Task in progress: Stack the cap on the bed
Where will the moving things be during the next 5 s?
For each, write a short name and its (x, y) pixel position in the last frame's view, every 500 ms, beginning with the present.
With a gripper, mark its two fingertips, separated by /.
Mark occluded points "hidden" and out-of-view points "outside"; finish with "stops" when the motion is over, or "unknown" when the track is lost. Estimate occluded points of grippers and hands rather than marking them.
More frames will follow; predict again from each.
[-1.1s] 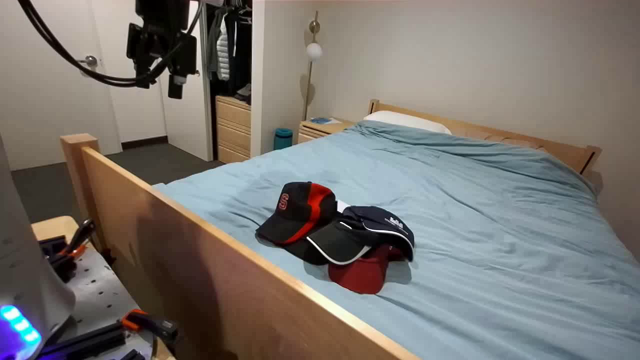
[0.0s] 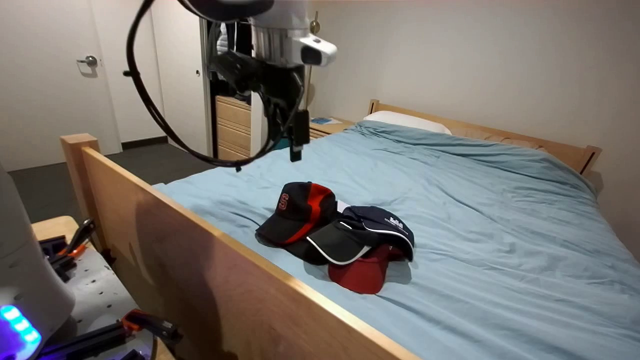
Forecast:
navy cap with white logo: (380, 230) (380, 230) (380, 230) (380, 230) (380, 231) (384, 231) (393, 214) (374, 210) (354, 221) (350, 226) (348, 228)
gripper: (292, 158)/(275, 140) (337, 186)/(327, 165) (339, 204)/(339, 180) (364, 229)/(375, 205) (385, 241)/(396, 221) (393, 233)/(397, 224) (406, 199)/(406, 197) (378, 190)/(379, 189) (338, 206)/(340, 205) (318, 216)/(324, 212) (297, 201)/(315, 191)

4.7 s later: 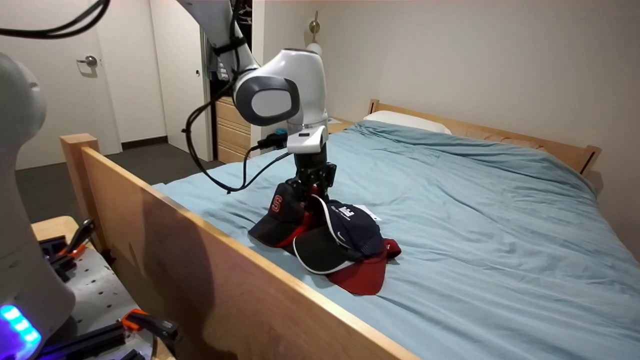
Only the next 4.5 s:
gripper: (309, 211)/(321, 204) (282, 193)/(304, 179) (315, 192)/(330, 169) (327, 202)/(340, 178) (315, 231)/(332, 210) (320, 222)/(337, 201) (344, 177)/(348, 155) (344, 122)/(338, 103) (320, 126)/(311, 107) (297, 132)/(283, 119)

